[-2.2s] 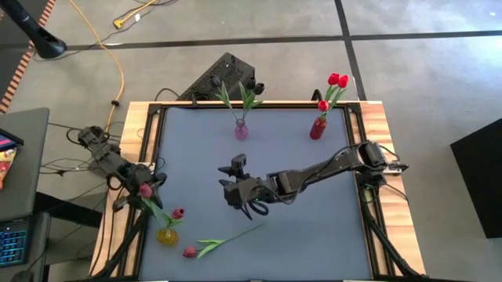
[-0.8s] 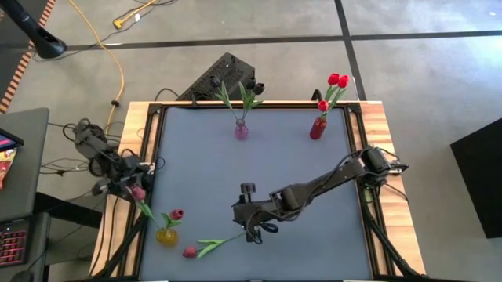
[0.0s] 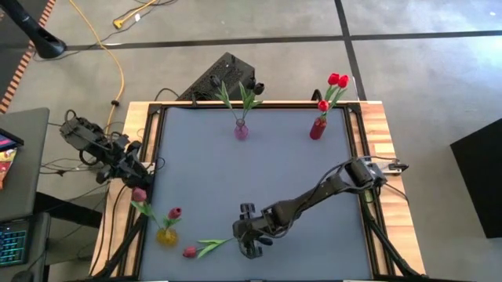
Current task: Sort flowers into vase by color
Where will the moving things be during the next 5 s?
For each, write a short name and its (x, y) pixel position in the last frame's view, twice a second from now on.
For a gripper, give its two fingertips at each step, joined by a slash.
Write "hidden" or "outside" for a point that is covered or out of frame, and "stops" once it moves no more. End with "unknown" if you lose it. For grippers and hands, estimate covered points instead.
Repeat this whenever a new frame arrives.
pink tulip: (215, 244) (214, 242) (212, 230) (208, 197) (207, 193) (206, 191) (206, 191) (206, 191) (206, 186) (206, 173) (203, 168)
robot's left gripper: (147, 174)/(142, 179) (144, 178)/(138, 183) (147, 175)/(141, 181) (150, 170)/(145, 177) (155, 175)/(151, 182) (156, 174)/(151, 181) (156, 174)/(151, 181) (155, 174)/(151, 181) (155, 175)/(150, 182) (155, 175)/(150, 182) (159, 165)/(156, 172)
robot's right gripper: (237, 241)/(236, 228) (239, 238)/(238, 230) (234, 233)/(234, 233) (228, 199)/(228, 199) (230, 188)/(231, 186) (219, 200)/(223, 189) (234, 209)/(238, 200) (233, 205)/(238, 195) (229, 210)/(232, 203) (231, 196)/(231, 196) (227, 164)/(227, 164)

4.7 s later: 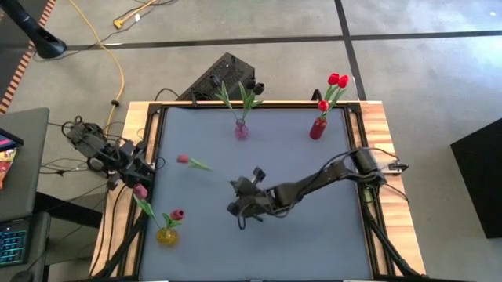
pink tulip: (206, 168) (201, 168) (196, 167) (191, 166) (191, 166) (191, 166) (196, 159) (204, 153) (205, 158) stops
robot's left gripper: (155, 175)/(151, 182) (160, 160)/(158, 166) (156, 153)/(152, 161) (156, 154)/(153, 161) (156, 154)/(153, 161) (157, 154)/(153, 161) (156, 156)/(152, 163) (160, 161)/(156, 168) (165, 160)/(163, 167) stops
robot's right gripper: (231, 184)/(231, 184) (212, 156)/(212, 155) (211, 151)/(211, 150) (198, 165)/(199, 163) (199, 176)/(203, 168) (208, 182)/(211, 177) (211, 173)/(211, 173) (217, 159)/(217, 159) (216, 162)/(217, 161) (206, 158)/(209, 156) (205, 157)/(208, 155)

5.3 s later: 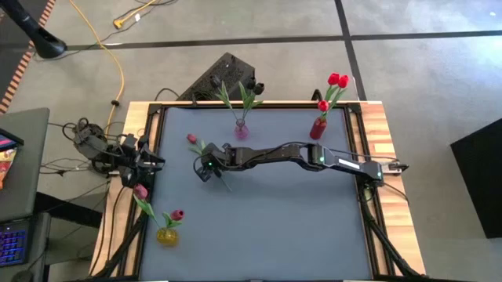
pink tulip: (206, 157) (204, 158) (205, 152) (209, 140) (198, 139) (174, 143) (160, 146) stops
robot's left gripper: (165, 163)/(163, 169) (165, 163)/(162, 170) (164, 166)/(161, 172) (164, 166)/(161, 173) (166, 160)/(164, 167) (164, 157)/(161, 164) (155, 154)/(151, 163) (156, 143)/(154, 152) (159, 146)/(157, 154) (154, 140)/(152, 149) (153, 135)/(151, 144)
robot's right gripper: (204, 162)/(208, 158) (203, 166)/(209, 161) (207, 160)/(207, 160) (215, 144)/(215, 144) (211, 138)/(211, 138) (177, 143)/(177, 143) (170, 149)/(170, 149) stops

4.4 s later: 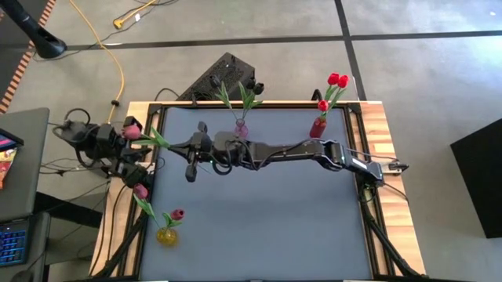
pink tulip: (160, 143) (160, 143) (161, 143) (157, 141) (111, 137) (110, 193) (122, 210) (134, 212) (147, 215) (151, 218) (154, 213)
robot's left gripper: (156, 142)/(153, 151) (153, 135)/(151, 144) (152, 137)/(152, 141) (152, 139)/(152, 139) (107, 127)/(107, 127) (100, 181)/(100, 181) (128, 212)/(128, 212) (138, 208)/(138, 208) (140, 209)/(140, 209) (145, 216)/(144, 217) (141, 205)/(129, 213)
robot's right gripper: (171, 146)/(171, 146) (171, 146)/(171, 146) (171, 147)/(172, 145) (171, 153)/(174, 143) (193, 164)/(198, 146) (204, 171)/(211, 152) (207, 175)/(214, 157) stops

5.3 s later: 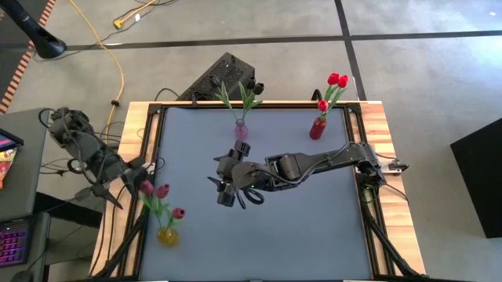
robot's left gripper: (136, 201)/(124, 210) (139, 152)/(132, 164) (143, 137)/(141, 144) (157, 151)/(157, 152) (169, 162)/(169, 162) (171, 175)/(171, 175) (177, 190)/(177, 190) (184, 194)/(184, 194) stops
robot's right gripper: (209, 176)/(216, 159) (214, 169)/(220, 151) (243, 151)/(248, 137) (261, 142)/(261, 142) (274, 151)/(274, 151) (283, 161)/(283, 160) stops

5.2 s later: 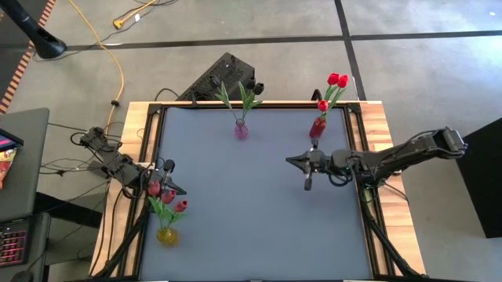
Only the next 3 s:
robot's right gripper: (285, 161)/(285, 159) (297, 158)/(297, 157) (302, 162)/(302, 161) (303, 167)/(303, 166) stops

